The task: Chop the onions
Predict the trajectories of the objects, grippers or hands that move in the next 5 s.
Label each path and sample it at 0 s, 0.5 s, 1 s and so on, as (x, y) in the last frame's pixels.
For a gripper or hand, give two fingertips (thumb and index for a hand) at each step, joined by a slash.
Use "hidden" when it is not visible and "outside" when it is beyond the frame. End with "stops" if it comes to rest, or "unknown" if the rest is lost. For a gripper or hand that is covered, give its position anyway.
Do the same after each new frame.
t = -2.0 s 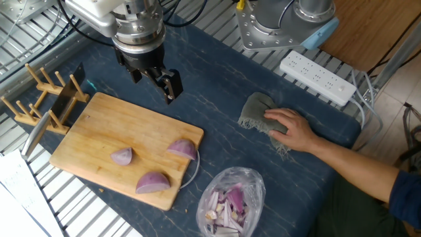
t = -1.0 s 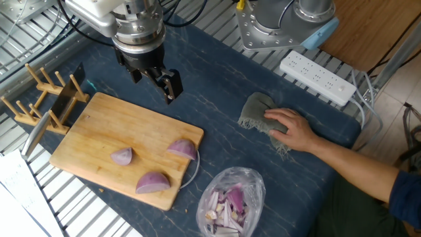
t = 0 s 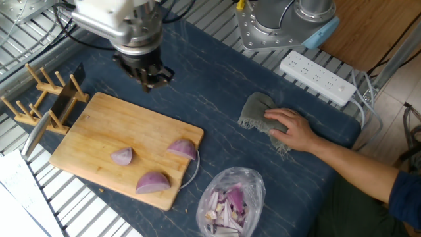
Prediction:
hand on the left: outside outside outside outside outside outside outside outside outside (161, 216)/(148, 215) (156, 205)/(143, 202)
hand on the right: (270, 132)/(264, 115) (270, 132)/(264, 115) (270, 132)/(264, 115) (270, 132)/(264, 115) (270, 132)/(264, 115) (270, 132)/(264, 115) (270, 132)/(264, 115) (269, 133)/(264, 117) (268, 137)/(262, 121) (215, 138)/(206, 126) (206, 141)/(197, 129)
gripper: (149, 86)/(149, 85) (126, 82)/(126, 81) (101, 81)/(101, 81) (95, 82)/(95, 81) (96, 84)/(95, 84) (98, 85)/(98, 85) (95, 85)/(95, 85) (84, 86)/(83, 86) (82, 85)/(81, 84) (70, 84)/(67, 82) (70, 85)/(58, 81)

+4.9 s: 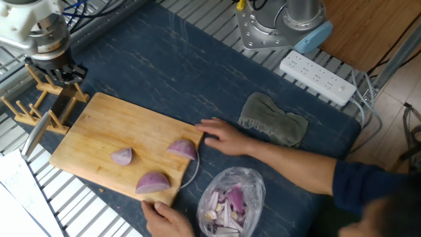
steel cleaver: (58, 107) (58, 107) (58, 107) (58, 107) (58, 107) (58, 107) (56, 106) (54, 101) (52, 91) (58, 83) (82, 95)
hand on the right: (205, 141)/(196, 128) (209, 144)/(200, 134) stops
gripper: (69, 84)/(61, 81) (69, 90)/(54, 85) (64, 94)/(50, 90) (60, 100)/(46, 96) (63, 101)/(48, 97) (62, 102)/(51, 99) (60, 104)/(52, 102) (57, 104)/(57, 104) (50, 91)/(49, 91) (56, 74)/(56, 74) (80, 82)/(80, 82)

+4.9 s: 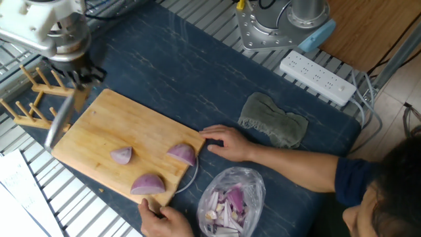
steel cleaver: (80, 91) (91, 110) (85, 117) (80, 115) (77, 112) (76, 114) (85, 122) (95, 130) (101, 136) (106, 141) (107, 142)
hand on the right: (209, 147)/(201, 135) (210, 149)/(203, 138) (208, 145)/(201, 137) (205, 141)/(198, 134) (202, 137)/(195, 130) stops
gripper: (80, 81)/(79, 81) (92, 105)/(91, 105) (86, 112)/(86, 112) (78, 106)/(78, 106) (74, 105)/(74, 105) (74, 107)/(73, 107) (84, 116)/(84, 116) (97, 128)/(97, 128) (102, 134)/(102, 134) (105, 138)/(105, 138) (106, 138)/(106, 138)

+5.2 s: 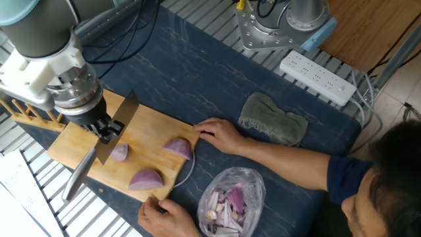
steel cleaver: (107, 142) (107, 144) (107, 147) (107, 147) (107, 149) (107, 150) (107, 152) (107, 153) (107, 153) (107, 152) (103, 149)
gripper: (106, 138)/(106, 138) (106, 142)/(106, 142) (106, 144)/(105, 144) (106, 145)/(105, 145) (106, 147)/(105, 147) (105, 149)/(105, 149) (105, 151)/(105, 151) (104, 152)/(103, 152) (102, 149)/(102, 149) (101, 148)/(101, 148) (99, 146)/(99, 146)

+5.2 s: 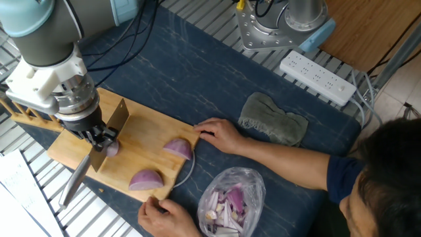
steel cleaver: (100, 148) (100, 148) (99, 147) (97, 141) (97, 133) (99, 124) (100, 120) (99, 118) (96, 117) stops
hand on the left: (160, 203)/(150, 197) (160, 203)/(150, 197) (160, 203)/(150, 197) (160, 203)/(150, 197) (160, 203)/(150, 197) (160, 203)/(150, 197) (163, 198)/(152, 192) (160, 183)/(148, 178) (131, 147)/(120, 147) (123, 137)/(107, 137) (124, 136)/(107, 136)
gripper: (99, 145)/(98, 145) (98, 145)/(97, 145) (96, 146)/(96, 146) (95, 139)/(95, 139) (97, 133)/(96, 133) (96, 121)/(96, 121) (100, 117)/(100, 117) (97, 115)/(97, 114) (95, 113)/(95, 113) stops

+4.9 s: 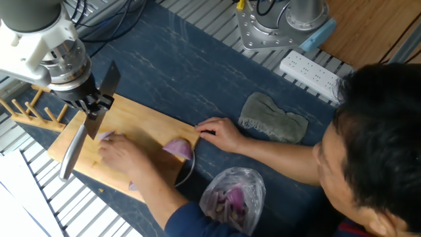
steel cleaver: (95, 116) (94, 116) (94, 115) (93, 115) (90, 109) (85, 99) (83, 89) (85, 85) (88, 85) (88, 86) (87, 89)
hand on the left: (124, 136)/(107, 136) (123, 137)/(107, 135) (123, 138)/(107, 133) (120, 135)/(104, 131) (117, 133)/(102, 129) (117, 133)/(101, 129) (117, 134)/(100, 130) (116, 135)/(100, 131) (117, 136)/(100, 132) (117, 138)/(97, 133) (121, 138)/(108, 138)
gripper: (94, 113)/(93, 113) (93, 112)/(93, 112) (93, 112)/(93, 112) (93, 112)/(92, 112) (90, 109)/(89, 109) (85, 94)/(84, 94) (83, 83)/(82, 83) (87, 78)/(87, 77) (89, 79)/(89, 79) (89, 80)/(89, 80) (88, 83)/(88, 83)

